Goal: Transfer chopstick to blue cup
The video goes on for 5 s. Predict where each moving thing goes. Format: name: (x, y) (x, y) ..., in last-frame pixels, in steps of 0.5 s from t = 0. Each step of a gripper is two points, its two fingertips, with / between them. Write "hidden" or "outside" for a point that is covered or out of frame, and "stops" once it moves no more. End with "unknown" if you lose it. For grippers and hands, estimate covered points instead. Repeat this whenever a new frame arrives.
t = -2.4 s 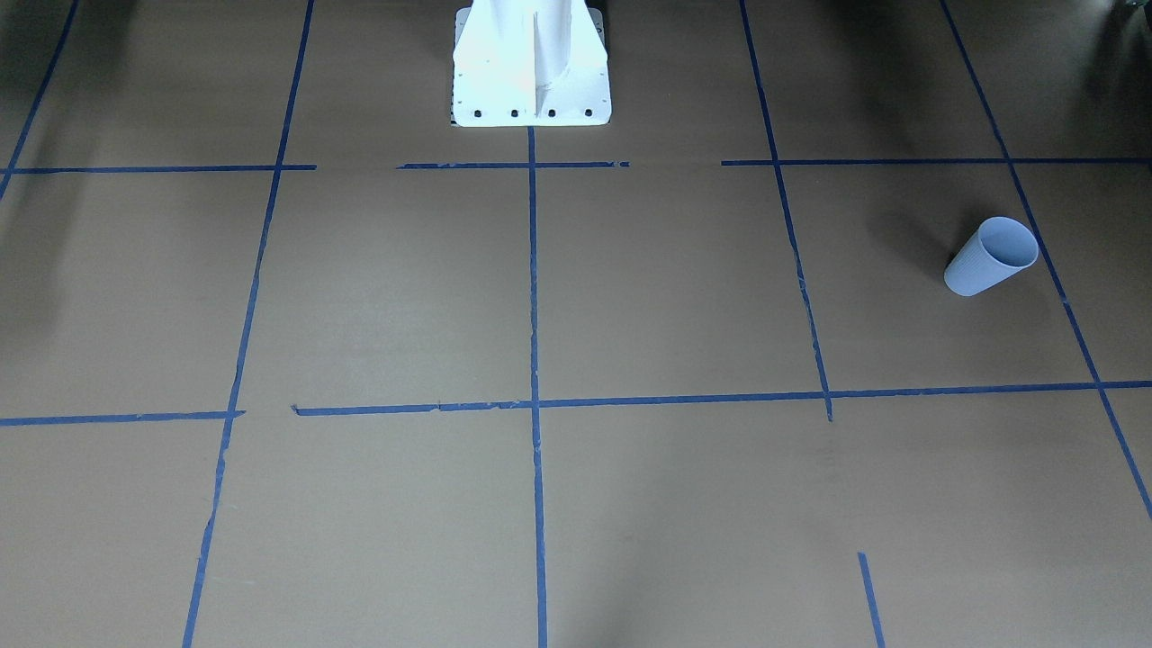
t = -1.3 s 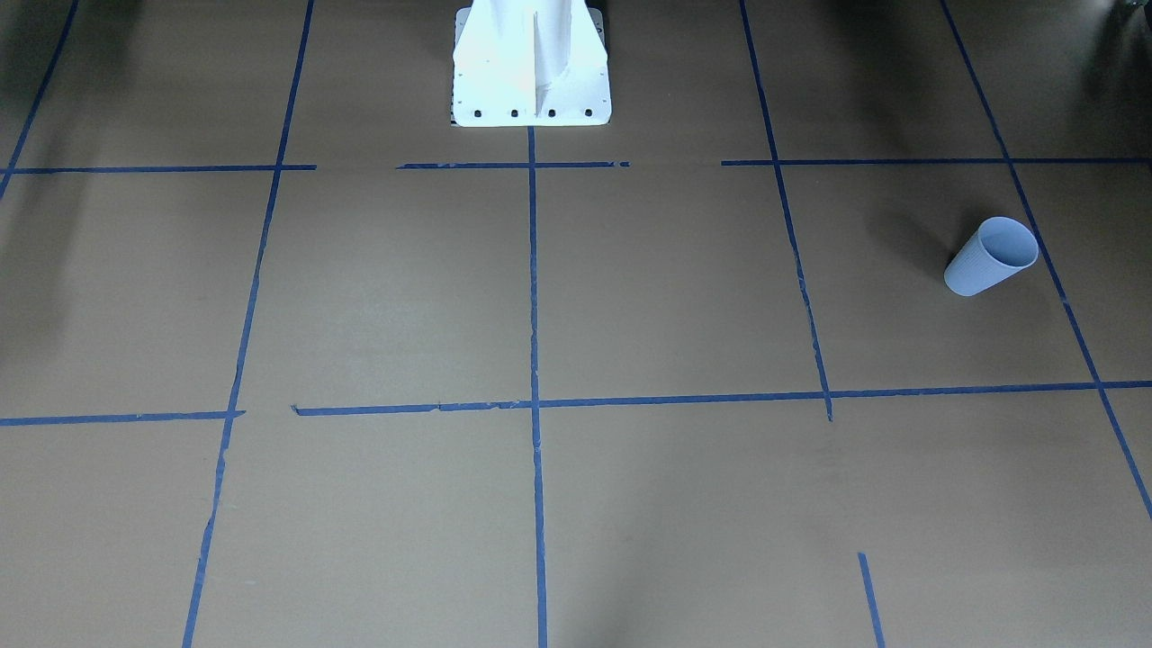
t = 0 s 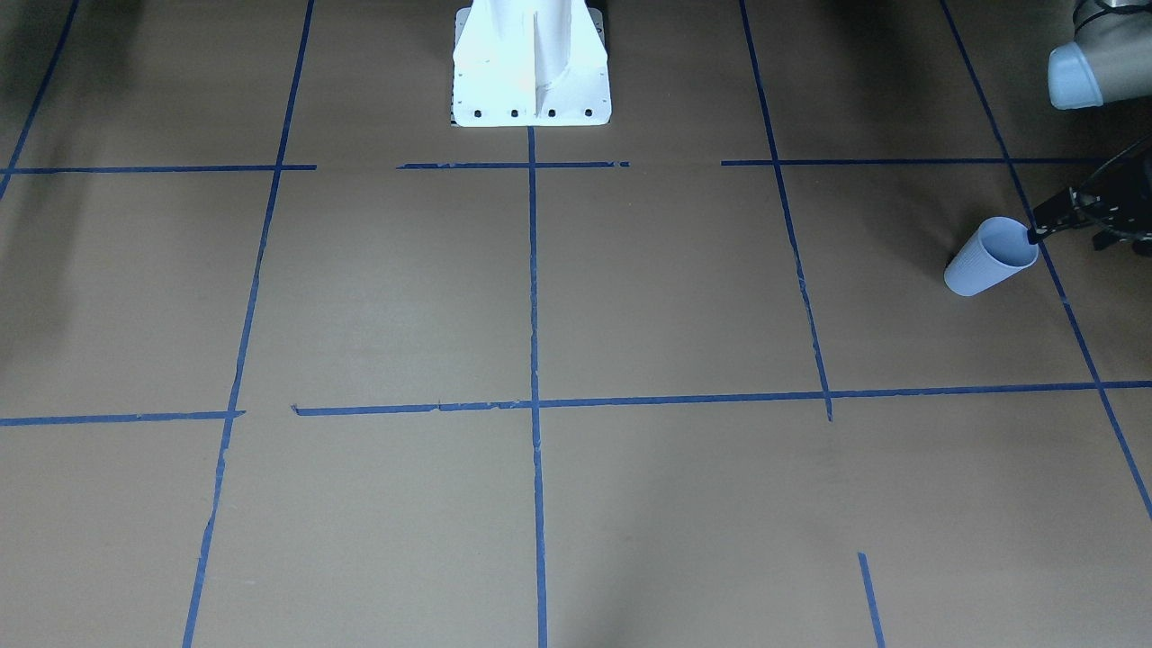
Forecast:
blue cup: (992, 256) (938, 261) (884, 266) (785, 269) (638, 269) (531, 276) stops
robot's left gripper: (1095, 246)/(1033, 240) (1055, 255)/(1000, 251) (969, 266)/(964, 266) (744, 254)/(741, 254) (563, 250)/(560, 251) (557, 262)/(554, 263) (560, 264)/(556, 265) (579, 234)/(538, 241) (651, 209)/(587, 214) (684, 207)/(618, 210) (706, 214)/(641, 218)

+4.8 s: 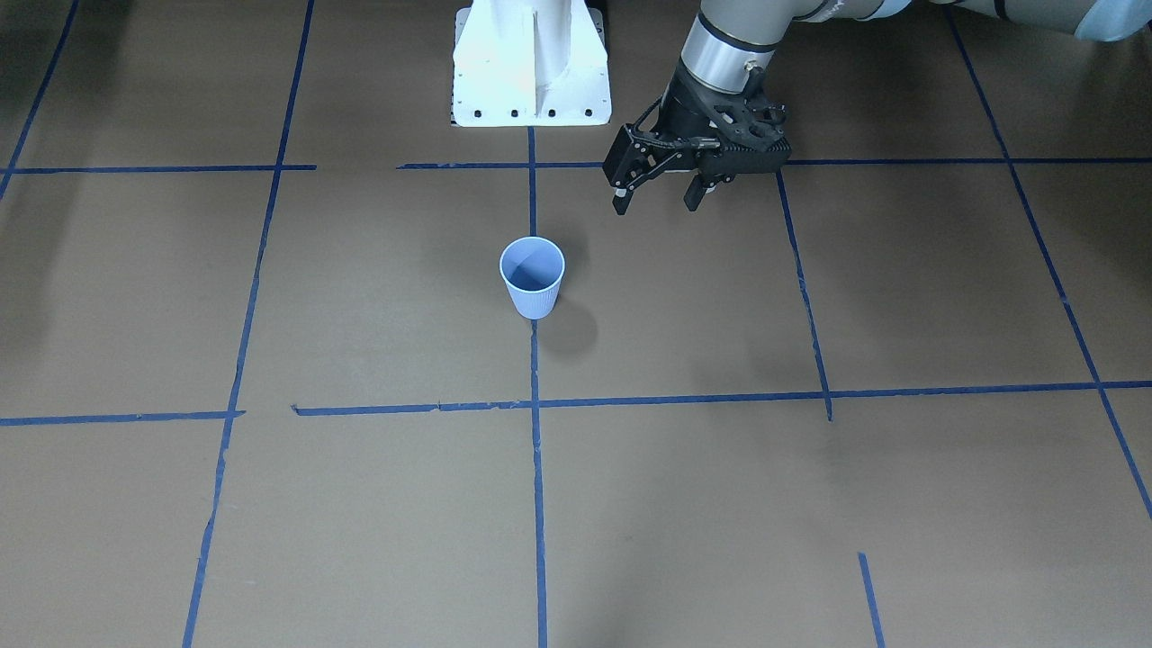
robot's left gripper: (690, 208)/(625, 212) (748, 223)/(681, 226) (817, 236)/(748, 238) (825, 236)/(755, 238) (824, 235)/(755, 236) (823, 233)/(754, 237) (824, 234)/(756, 238) (830, 234)/(761, 238) (844, 237)/(775, 242) (850, 241)/(782, 248) (852, 246)/(784, 253)
robot's right gripper: outside outside outside outside outside outside outside outside outside (97, 179)/(90, 184) (316, 157)/(310, 161)

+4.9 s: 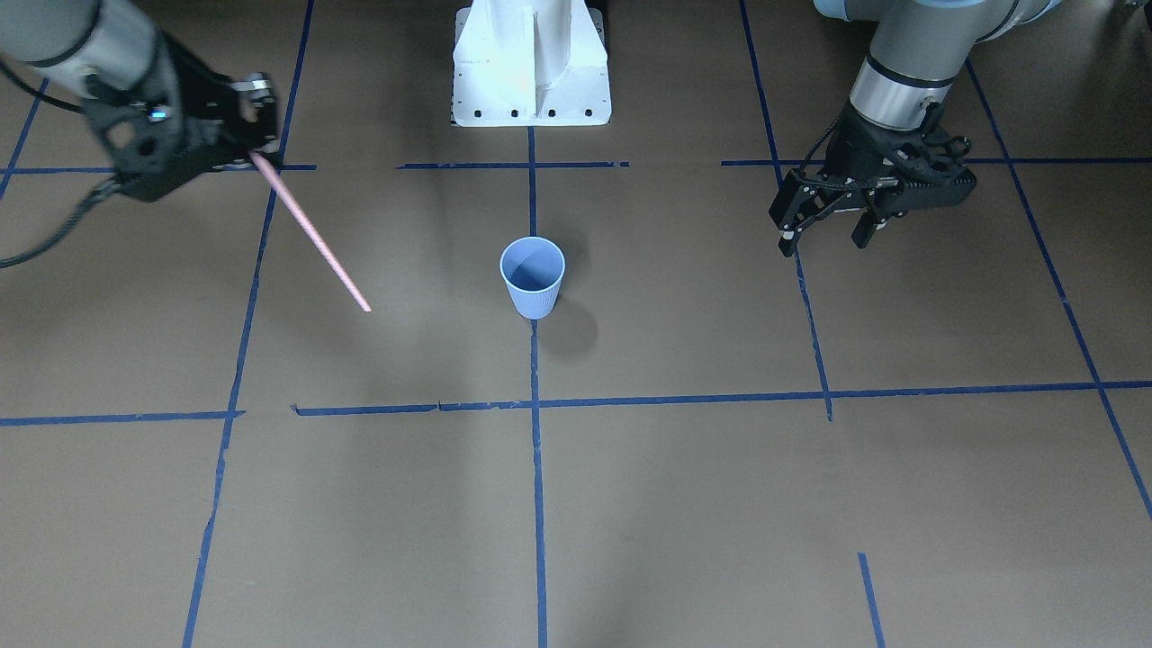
pink chopstick: (310, 230) (377, 219) (444, 207) (512, 195) (520, 203) (527, 213) (536, 223) (542, 230) stops
robot's left gripper: (852, 245)/(784, 253) (853, 247)/(785, 255) (852, 248)/(784, 255) (852, 248)/(784, 255) (852, 247)/(784, 255) (852, 246)/(785, 254) (856, 247)/(788, 254) (915, 252)/(844, 255) (1067, 258)/(989, 252) outside outside
robot's right gripper: (278, 158)/(272, 162) (419, 153)/(413, 155) (484, 146)/(478, 147) (511, 124)/(505, 125) (518, 134)/(512, 134) (539, 154)/(517, 155) (539, 169)/(485, 169) (403, 198)/(343, 195) (185, 234)/(126, 238) outside outside

